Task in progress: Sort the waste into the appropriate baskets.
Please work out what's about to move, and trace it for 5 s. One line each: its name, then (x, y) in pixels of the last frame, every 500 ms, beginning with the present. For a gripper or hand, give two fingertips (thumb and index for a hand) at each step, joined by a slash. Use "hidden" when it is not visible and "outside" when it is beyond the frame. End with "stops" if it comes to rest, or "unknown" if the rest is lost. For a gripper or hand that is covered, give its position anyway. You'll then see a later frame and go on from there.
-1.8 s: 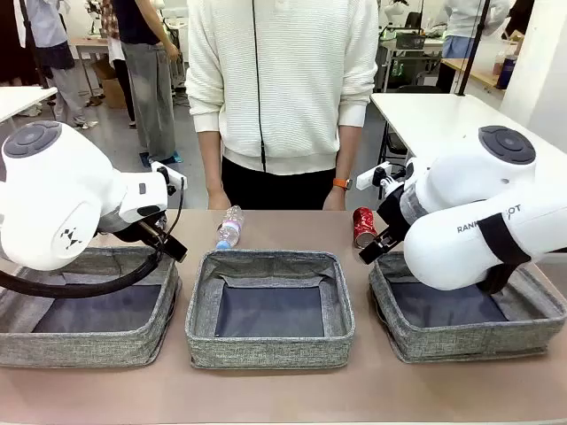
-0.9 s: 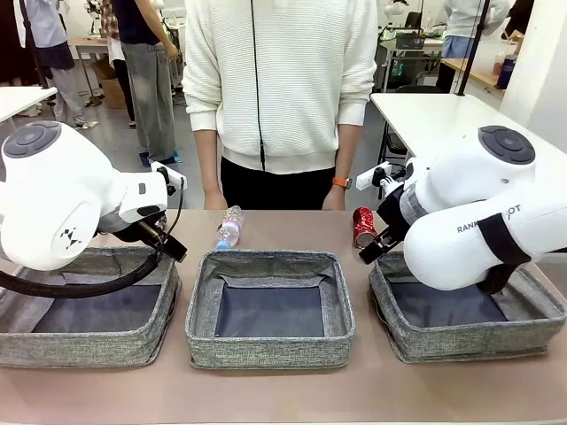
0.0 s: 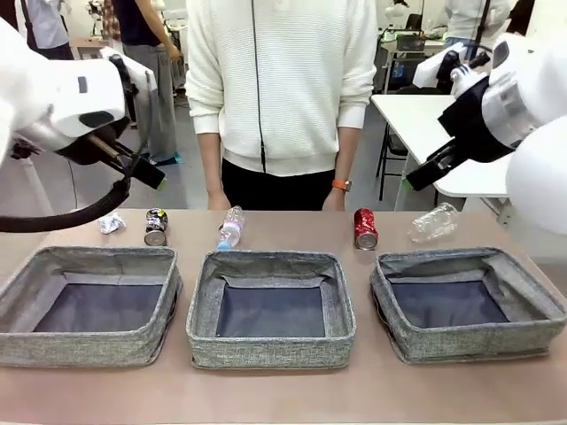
hand on the left: (229, 220)/(221, 233) (228, 220)/(221, 233) (227, 220)/(220, 233) (212, 204)/(196, 217) (198, 187)/(173, 201) (195, 185)/(168, 200) (194, 185)/(167, 200) (196, 185)/(170, 200) stops
robot's left gripper: (157, 183)/(119, 160) (104, 190)/(82, 187) outside outside outside outside outside (48, 132)/(19, 148) (126, 207)/(92, 202) (150, 217)/(118, 214) (157, 219)/(125, 218)
robot's right gripper: (441, 154)/(405, 180) (462, 196)/(433, 198) outside outside outside stops

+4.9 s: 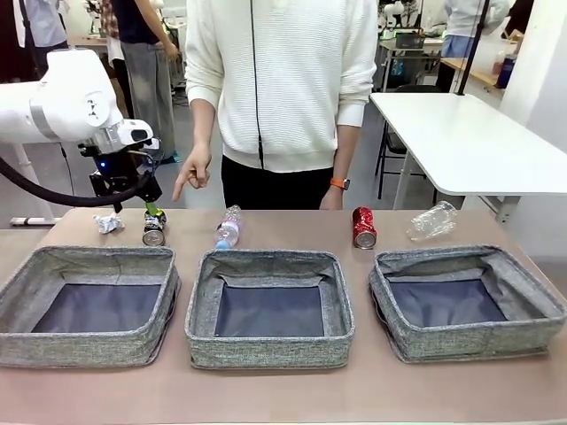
black crushed can: (155, 227) (155, 227) (155, 227) (146, 230) (143, 230) (130, 180) (85, 224) (107, 193) (185, 152) (272, 117) (262, 88)
hand on the left: (198, 186)/(174, 201) (198, 186)/(175, 201) (199, 186)/(177, 201) (200, 186)/(179, 201) (201, 186)/(180, 200) (214, 187)/(212, 198) (227, 215)/(221, 227) (218, 219)/(211, 232) (217, 221)/(211, 234) (221, 222)/(214, 235) (233, 221)/(226, 234)
hand on the right: (322, 218)/(328, 230) (322, 217)/(328, 230) (322, 217)/(328, 229) (322, 217)/(329, 229) (326, 219)/(332, 231) (338, 220)/(342, 232) (326, 218)/(332, 230) (319, 218)/(326, 231) (320, 220)/(326, 233) (324, 220)/(329, 233) (332, 222)/(337, 234)
robot's left gripper: (153, 216)/(121, 213) (167, 231)/(135, 234) (164, 233)/(143, 235) (156, 234)/(138, 236) (151, 237)/(138, 238) (145, 191)/(131, 193) (109, 222)/(91, 223) (120, 208)/(103, 209) (223, 143)/(196, 141) (301, 134)/(275, 135) (271, 111)/(244, 110)

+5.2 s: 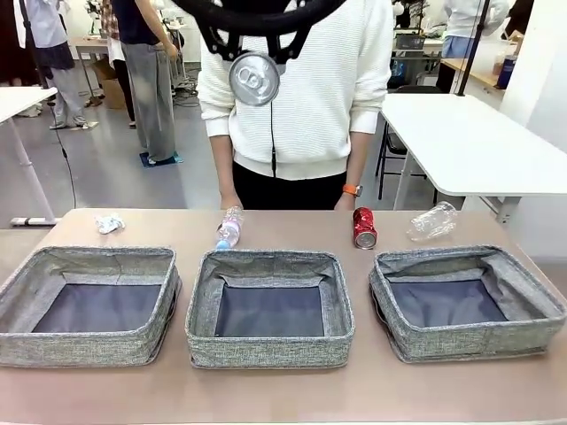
black crushed can: (256, 77) (260, 77) (260, 78) (260, 79) (260, 79) (265, 88) (275, 104) (249, 218) (241, 283) (255, 286) (267, 301)
hand on the left: (240, 220)/(233, 233) (240, 221)/(233, 234) (240, 221)/(233, 234) (250, 217)/(241, 233) (266, 209)/(256, 232) (272, 206)/(261, 230) (270, 205)/(260, 228) (270, 206)/(259, 230) (270, 206)/(258, 231) (258, 209)/(248, 230) (231, 214)/(222, 228)
robot's left gripper: (270, 98)/(243, 96) (275, 99)/(247, 96) (274, 100)/(246, 97) (274, 99)/(246, 97) (274, 99)/(246, 97) (274, 99)/(246, 97) (290, 124)/(264, 122) (269, 246)/(248, 246) (255, 279)/(236, 278) (276, 273)/(227, 272) (278, 271)/(229, 270)

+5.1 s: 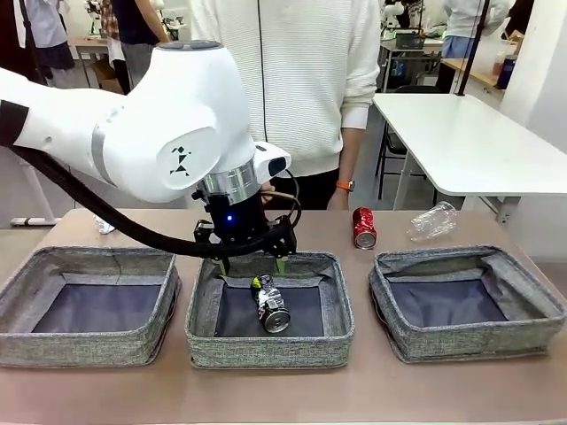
hand on the left: (225, 215)/(217, 228) (214, 222)/(207, 234) (212, 223)/(205, 235) (210, 223)/(203, 235) (215, 223)/(208, 235) (227, 222)/(220, 234) (235, 221)/(228, 234) stops
hand on the right: (329, 219)/(334, 231) (318, 218)/(324, 230) (313, 218)/(319, 230) (313, 217)/(320, 229) (316, 220)/(322, 233) (327, 184)/(322, 193) (397, 181)/(421, 196) stops
robot's left gripper: (280, 270)/(230, 270) (271, 211)/(235, 226) outside/(26, 151) outside outside stops
robot's right gripper: outside outside outside outside outside outside outside outside (516, 200)/(503, 196) (458, 201)/(451, 233) (460, 203)/(456, 237)

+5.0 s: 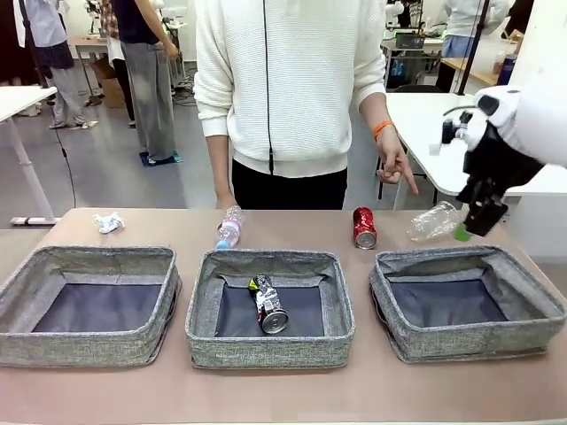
clear plastic cup: (433, 222) (433, 222) (433, 222) (433, 222) (433, 223) (433, 226) (434, 228) (435, 229) (475, 219) (509, 208) (499, 213)
hand on the left: (235, 220)/(228, 233) (234, 220)/(227, 233) (235, 221)/(228, 234) (235, 221)/(228, 234) (235, 221)/(228, 234) (235, 221)/(228, 234) (235, 221)/(228, 234) (235, 221)/(228, 234) (234, 222)/(226, 234) (224, 223)/(217, 236) (219, 223)/(212, 236)
hand on the right: (394, 180)/(417, 194) (393, 179)/(416, 193) (394, 180)/(417, 194) (394, 180)/(417, 194) (393, 180)/(416, 194) (393, 180)/(416, 194) (393, 180)/(416, 194) (393, 181)/(416, 195) (376, 189)/(392, 200) (331, 214)/(338, 226) (325, 216)/(331, 228)
robot's right gripper: (460, 203)/(456, 237) (449, 195)/(469, 224) (447, 193)/(466, 220) (433, 202)/(447, 226) (427, 211)/(439, 234) (429, 225)/(433, 232) (431, 227)/(433, 230) (433, 228)/(434, 228) (460, 222)/(461, 222) (507, 206)/(507, 206) (495, 213)/(495, 213)

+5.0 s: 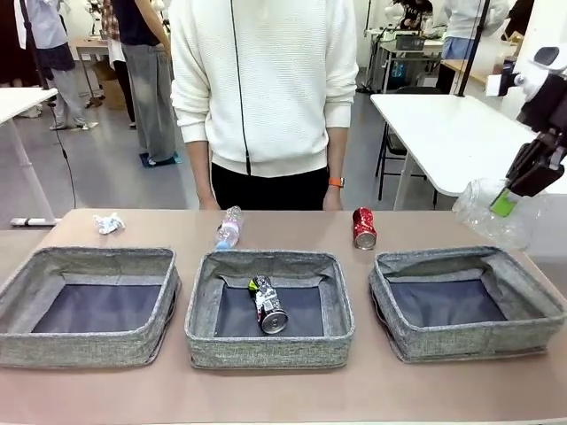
clear plastic cup: (499, 213) (419, 177) (329, 138) (307, 72) (264, 66) (252, 55) stops
hand on the left: (219, 223)/(212, 236) (218, 223)/(211, 236) (221, 223)/(214, 236) (235, 222)/(228, 235) (241, 221)/(234, 234) (241, 221)/(234, 234) (241, 221)/(234, 234) (242, 221)/(234, 233) (238, 211)/(234, 223) (212, 187)/(214, 200) (185, 206)/(170, 221)
hand on the right: (325, 216)/(331, 228) (327, 214)/(333, 227) (326, 219)/(332, 231) (331, 221)/(337, 234) (338, 224)/(343, 236) stops
robot's right gripper: (495, 213)/(495, 213) (418, 178)/(418, 179) (321, 128)/(320, 128) (302, 63)/(301, 63) (258, 63)/(257, 63) (245, 49)/(244, 49) stops

